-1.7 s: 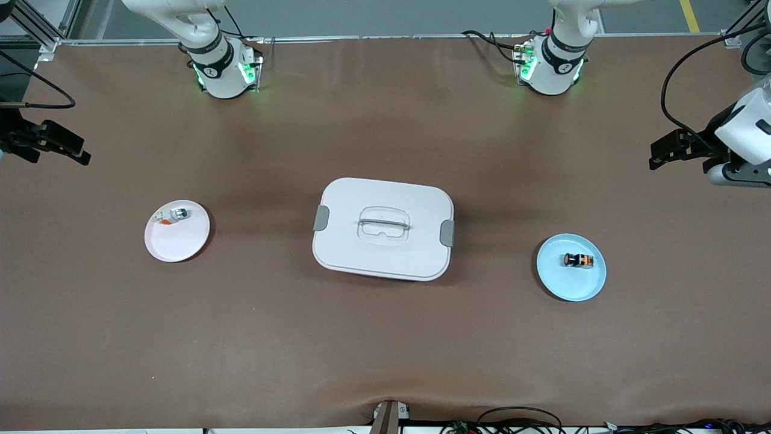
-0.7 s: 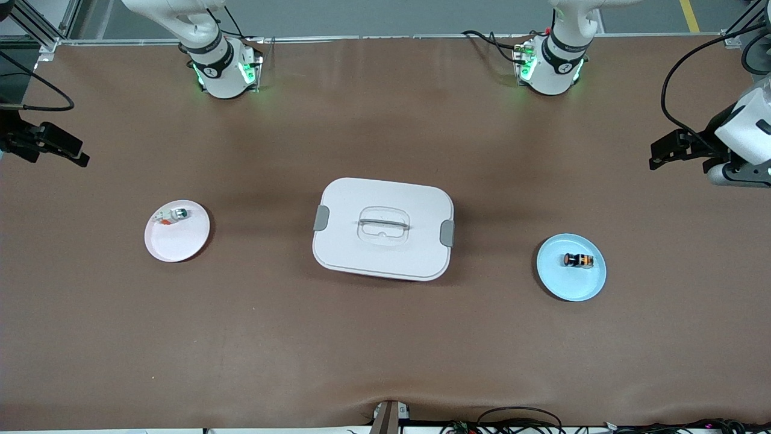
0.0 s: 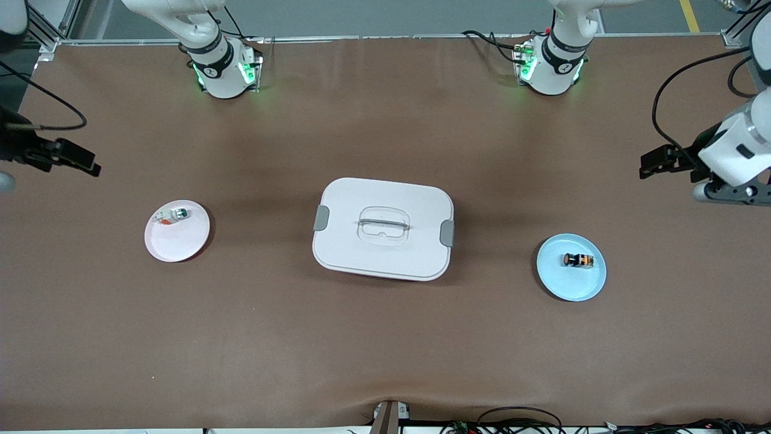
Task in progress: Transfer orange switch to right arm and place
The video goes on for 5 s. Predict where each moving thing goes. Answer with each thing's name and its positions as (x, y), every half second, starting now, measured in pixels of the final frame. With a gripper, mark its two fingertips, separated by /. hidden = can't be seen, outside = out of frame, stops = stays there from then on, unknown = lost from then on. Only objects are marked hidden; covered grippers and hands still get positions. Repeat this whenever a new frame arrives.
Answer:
robot's left gripper: (642, 176)/(689, 179) (627, 209)/(669, 212) (609, 228)/(648, 230) (592, 244)/(627, 246) (576, 252)/(609, 255) (572, 255)/(606, 259) (567, 259)/(599, 264) (564, 259)/(596, 264) (567, 260)/(591, 264) (567, 261)/(591, 265) (575, 265)/(600, 269)
robot's right gripper: (54, 169)/(99, 173) (62, 178)/(106, 182) (70, 185)/(113, 190) (83, 201)/(124, 206) (89, 203)/(129, 208) (96, 201)/(135, 206) (95, 197)/(134, 202) (65, 192)/(105, 196) (76, 202)/(116, 203) (80, 206)/(120, 209) (109, 206)/(149, 209)

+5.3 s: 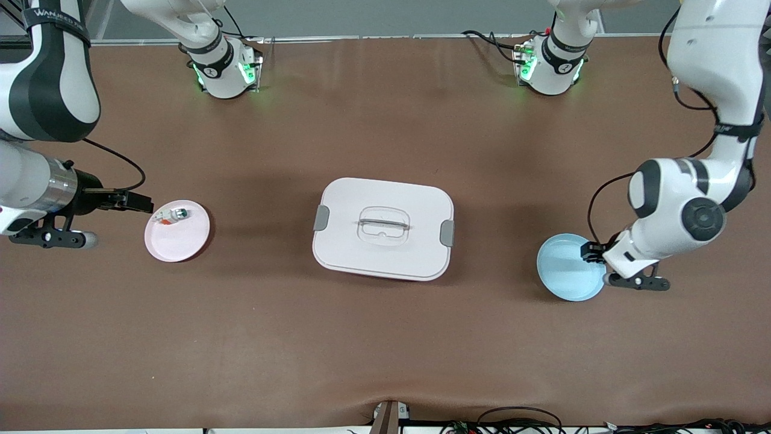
orange and black switch: (593, 253) (619, 235) (616, 226) (581, 221) (542, 210) (493, 200) (453, 199) (412, 192) (391, 194) stops
robot's left gripper: (586, 258)/(612, 260) (615, 238)/(643, 235) (608, 230)/(635, 221) (573, 228)/(595, 214) (534, 220)/(552, 199) (485, 225)/(493, 196) (447, 229)/(448, 198) (411, 221)/(408, 189) (387, 224)/(382, 192) stops
robot's right gripper: (110, 205)/(150, 208) (95, 207)/(135, 209) (98, 205)/(138, 207) (98, 193)/(140, 194) (95, 194)/(138, 195) (95, 194)/(137, 195) (95, 194)/(137, 195) (154, 192)/(185, 187) (230, 189)/(257, 174) (295, 190)/(323, 171) (323, 200)/(351, 183)

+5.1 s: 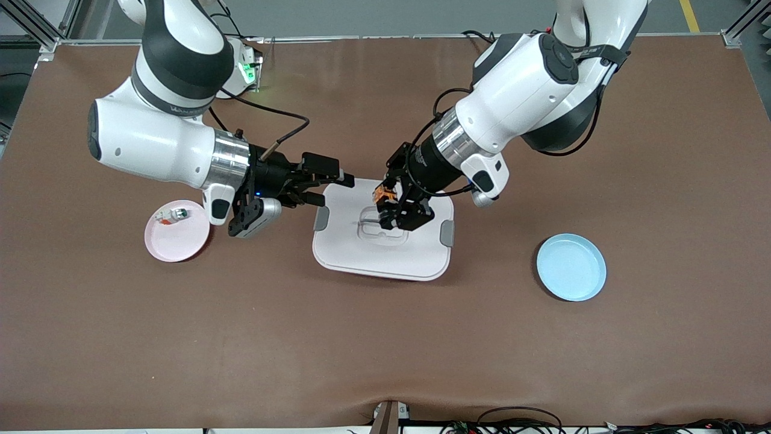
robot's right gripper: (327, 200)/(354, 182) (347, 203)/(375, 184) (359, 207)/(388, 189) (365, 209)/(394, 190) (366, 208)/(395, 189) (368, 208)/(394, 191) (372, 209)/(398, 192) (380, 208)/(402, 194) stops

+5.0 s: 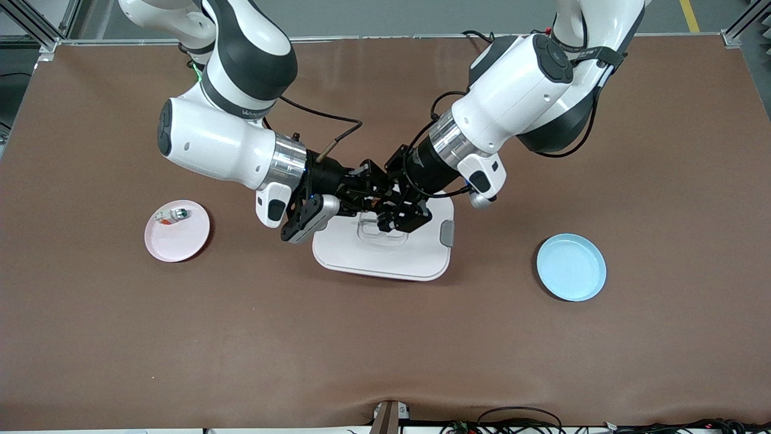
orange and black switch: (383, 207) (373, 226) (336, 241) (287, 250) (254, 249) (232, 243) (217, 237) (203, 236) (182, 236) stops
robot's left gripper: (382, 229)/(377, 197) (385, 233)/(379, 192) (392, 238)/(384, 197) (418, 258)/(408, 217) (456, 276)/(442, 236) (500, 283)/(482, 245) (527, 279)/(516, 242) (544, 269)/(552, 238) (557, 257)/(584, 240) (574, 251)/(608, 245) (590, 251)/(627, 248)
robot's right gripper: (386, 209)/(399, 199) (379, 217)/(392, 205) (334, 243)/(346, 229) (271, 256)/(281, 241) (235, 254)/(244, 238) (216, 249)/(222, 233) (205, 243)/(210, 228) (191, 243)/(196, 229) (168, 243)/(173, 230) stops

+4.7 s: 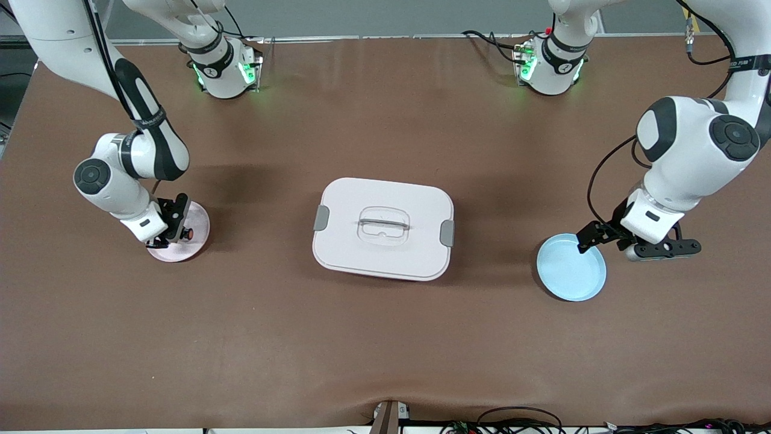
robot's left gripper: (583, 250)/(619, 248) (604, 248)/(642, 246) (633, 226)/(676, 222) (657, 205)/(705, 200) (671, 197)/(720, 192) (668, 197)/(718, 192) (664, 196)/(713, 191) (659, 195)/(709, 191) (660, 196)/(709, 191) (674, 179)/(725, 176) (672, 173)/(723, 170)
robot's right gripper: (172, 241)/(176, 228) (175, 242)/(179, 229) (176, 243)/(180, 230) (172, 250)/(180, 228) (171, 251)/(182, 222) (158, 255)/(179, 228) (149, 256)/(178, 233) (138, 229)/(173, 215) (112, 203)/(153, 194) (72, 187)/(118, 179) (71, 185)/(119, 175)

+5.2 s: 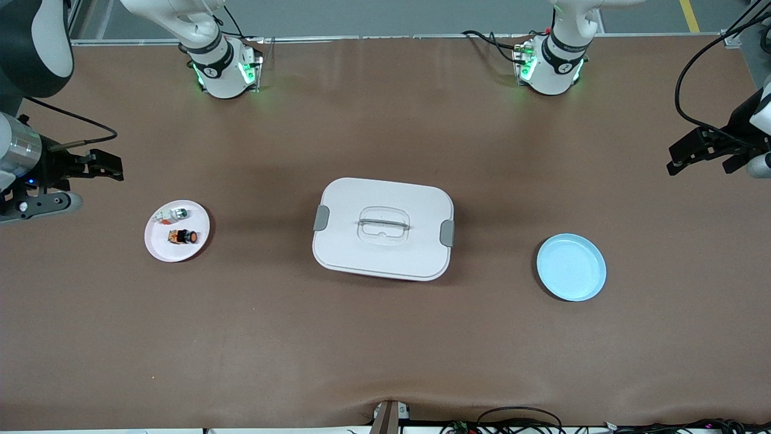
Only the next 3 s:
robot's right gripper: (71, 185)/(120, 176) (49, 179)/(99, 173) (55, 177)/(102, 177) (55, 172)/(101, 173) (55, 172)/(101, 173) (55, 172)/(100, 173) (48, 173)/(95, 174)

